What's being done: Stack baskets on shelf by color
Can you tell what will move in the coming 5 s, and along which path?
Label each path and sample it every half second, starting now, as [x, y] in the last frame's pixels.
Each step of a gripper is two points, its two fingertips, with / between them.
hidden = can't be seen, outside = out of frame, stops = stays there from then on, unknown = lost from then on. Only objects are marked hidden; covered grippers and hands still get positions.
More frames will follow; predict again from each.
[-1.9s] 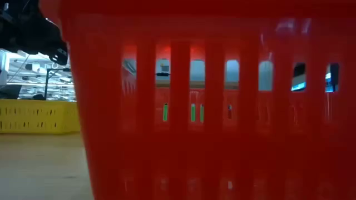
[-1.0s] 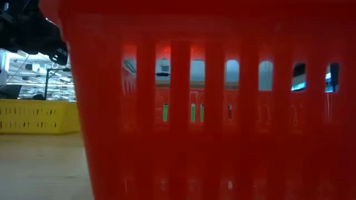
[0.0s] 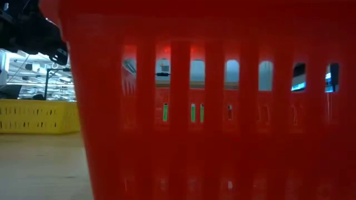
left gripper: [100, 56]/[114, 47] [100, 56]/[114, 47] [101, 54]/[115, 46] [103, 36]/[117, 28] outside outside outside outside outside outside outside
right gripper: outside outside outside outside outside outside [289, 78]/[309, 78] [289, 75]/[309, 75] [288, 79]/[308, 79] [285, 92]/[303, 92] [283, 103]/[299, 103]

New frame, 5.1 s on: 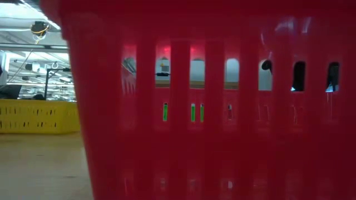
right gripper: [283, 104]/[298, 104] [284, 111]/[289, 111] [281, 96]/[286, 96] [277, 53]/[283, 53] outside outside outside outside outside outside [202, 74]/[214, 71]

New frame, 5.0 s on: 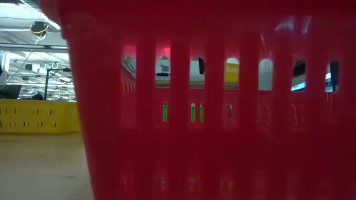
red plastic basket: [265, 119] [265, 119] [265, 119] [265, 119] [265, 119] [265, 119] [266, 119] [268, 116] [265, 109] hidden hidden
right gripper: [202, 74]/[214, 71] outside outside outside outside outside [276, 100]/[294, 101] [276, 109]/[288, 109] [274, 102]/[281, 102] outside outside

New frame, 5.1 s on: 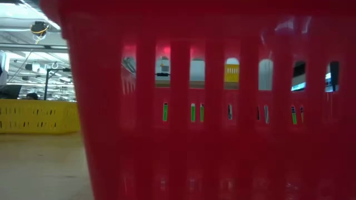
red plastic basket: hidden [199, 60] [196, 65] [193, 70] [193, 70] [192, 71] [193, 71] [194, 71] stops
right gripper: outside outside outside [180, 67]/[185, 66] [179, 68]/[184, 66] [177, 68]/[185, 66] [175, 68]/[186, 66] [172, 72]/[186, 69] [169, 75]/[186, 71] [177, 71]/[193, 69] [185, 67]/[200, 66]

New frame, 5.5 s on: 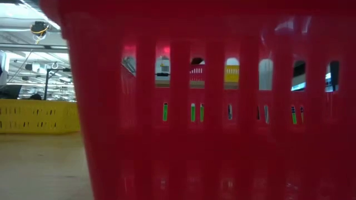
green plastic basket: [184, 118] [184, 118] [184, 118] [184, 118] [184, 118] [184, 118] [184, 118] [183, 116] [181, 110] hidden hidden
left gripper: outside outside outside outside [131, 73]/[147, 70] [139, 95]/[153, 93] [145, 104]/[155, 102] [150, 109]/[155, 108] [147, 100]/[152, 99] outside outside

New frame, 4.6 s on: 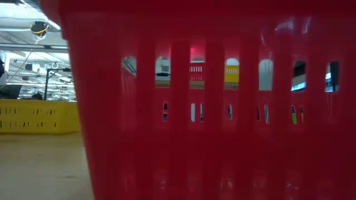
left gripper: outside outside outside [135, 68]/[140, 67] [134, 65]/[140, 64] [132, 59]/[142, 58] [131, 57]/[142, 55] outside outside outside outside

